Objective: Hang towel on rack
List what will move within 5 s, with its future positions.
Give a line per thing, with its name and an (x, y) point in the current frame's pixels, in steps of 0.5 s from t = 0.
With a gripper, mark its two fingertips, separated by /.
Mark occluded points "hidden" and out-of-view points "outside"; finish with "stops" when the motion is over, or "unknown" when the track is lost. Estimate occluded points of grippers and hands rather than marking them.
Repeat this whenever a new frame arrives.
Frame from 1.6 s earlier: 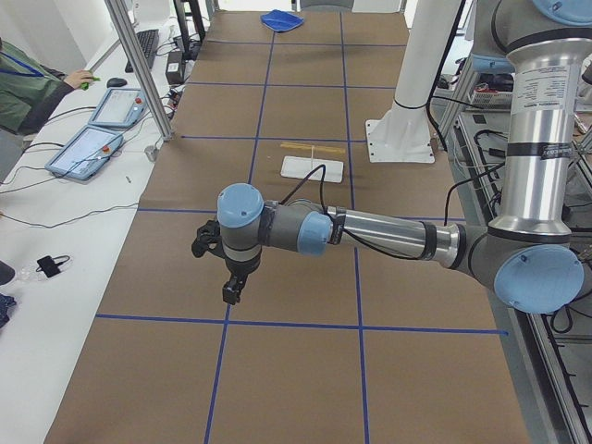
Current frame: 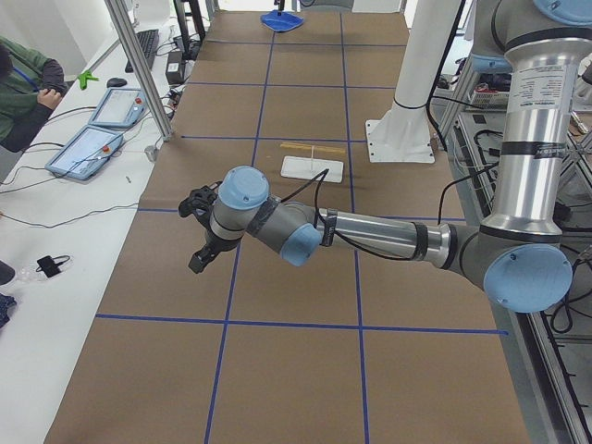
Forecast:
blue and grey towel: (281, 20) (281, 20) (281, 20) (281, 20) (281, 20) (281, 20) (278, 22) (271, 24) (253, 26) (253, 39) (252, 52)
robot's left gripper: (200, 268)/(225, 246) (200, 269)/(225, 247) (200, 269)/(225, 247) (200, 269)/(225, 247) (200, 269)/(225, 247) (199, 268)/(224, 246) (199, 268)/(224, 246) (199, 265)/(224, 243) (199, 246)/(220, 223) (198, 204)/(211, 179) (211, 152)/(213, 126)
robot's right gripper: (279, 14)/(275, 4) (281, 24)/(276, 13) (281, 29)/(277, 21) (280, 31)/(277, 23) (282, 31)/(280, 25) (284, 29)/(283, 27) (280, 27)/(280, 27) (263, 18)/(263, 18) (251, 3)/(251, 2) (245, 5)/(245, 5) (245, 19)/(245, 18)

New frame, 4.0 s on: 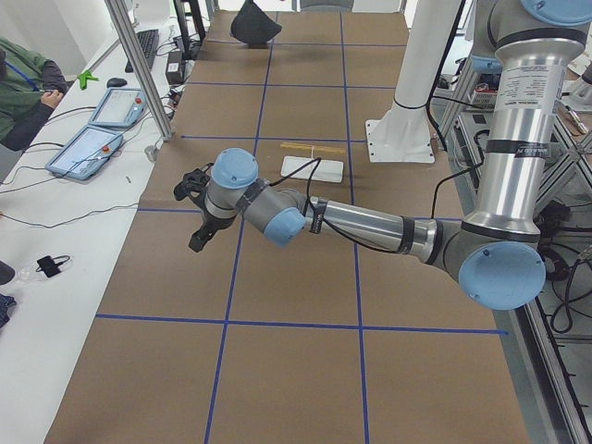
blue and grey towel: (253, 25) (253, 38) (252, 52) (247, 60) (251, 71) (257, 83) (262, 91) (266, 94) stops
robot's left gripper: (199, 248)/(221, 225) (198, 207)/(211, 182) (210, 154)/(212, 128) (241, 125)/(240, 100) (260, 109)/(254, 86) (267, 101)/(256, 80) (268, 96)/(255, 77) (266, 95)/(251, 76) (266, 98)/(253, 81) stops
robot's right gripper: (251, 3)/(251, 3) (245, 5)/(245, 5) (245, 18)/(245, 18) (241, 29)/(242, 29) (242, 33)/(242, 33) (252, 46)/(252, 46) (262, 58)/(262, 58) (270, 60)/(270, 60) stops

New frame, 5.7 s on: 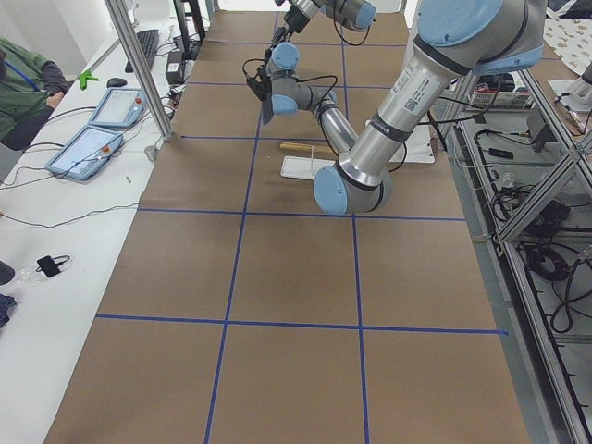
blue and grey towel: (268, 91) (262, 94) (255, 97) (252, 101) (267, 106) (284, 123) (290, 133) (290, 139) (290, 145) (288, 157) (286, 168)
robot's left gripper: (267, 90)/(265, 88) (267, 88)/(266, 88) (261, 86)/(261, 86) (250, 89)/(250, 88) (270, 89)/(270, 89) (292, 97)/(292, 97) (302, 130)/(302, 129) (303, 139)/(303, 139) (301, 144)/(301, 143) (293, 154)/(298, 137) (282, 155)/(289, 133)
robot's right gripper: (267, 56)/(267, 56) (268, 55)/(267, 54) (271, 56)/(271, 50) (268, 51)/(269, 45) (254, 47)/(256, 38) (243, 38)/(243, 28) (246, 22)/(243, 11) (247, 16)/(244, 5) stops

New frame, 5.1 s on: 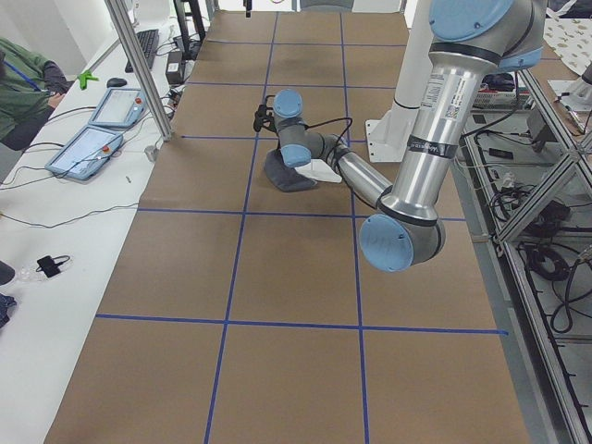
blue and grey towel: (286, 171) (286, 172) (286, 173) (285, 173) (285, 172) (284, 172) (289, 165) (295, 157) (300, 149) (303, 150) (304, 154)
robot's left gripper: (282, 153)/(289, 131) (280, 151)/(287, 129) (267, 152)/(271, 132) (259, 161)/(264, 142) (268, 163)/(272, 149) (269, 158)/(269, 157) (263, 138)/(263, 138) (276, 118)/(276, 117) (309, 117)/(310, 117) (325, 122)/(325, 121) (321, 117)/(324, 104)

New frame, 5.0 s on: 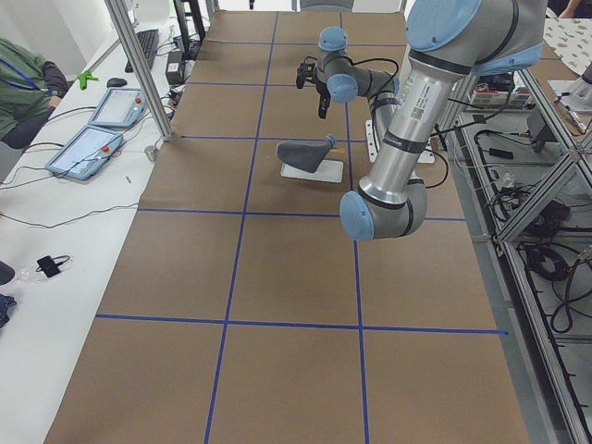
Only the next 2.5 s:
robot's left gripper: (322, 117)/(324, 106) (288, 121)/(294, 101) (224, 164)/(242, 149) (182, 245)/(205, 222) (207, 315)/(226, 284) (226, 318)/(246, 288)
robot's right gripper: (252, 8)/outside (255, 5)/outside (269, 2)/outside outside outside outside

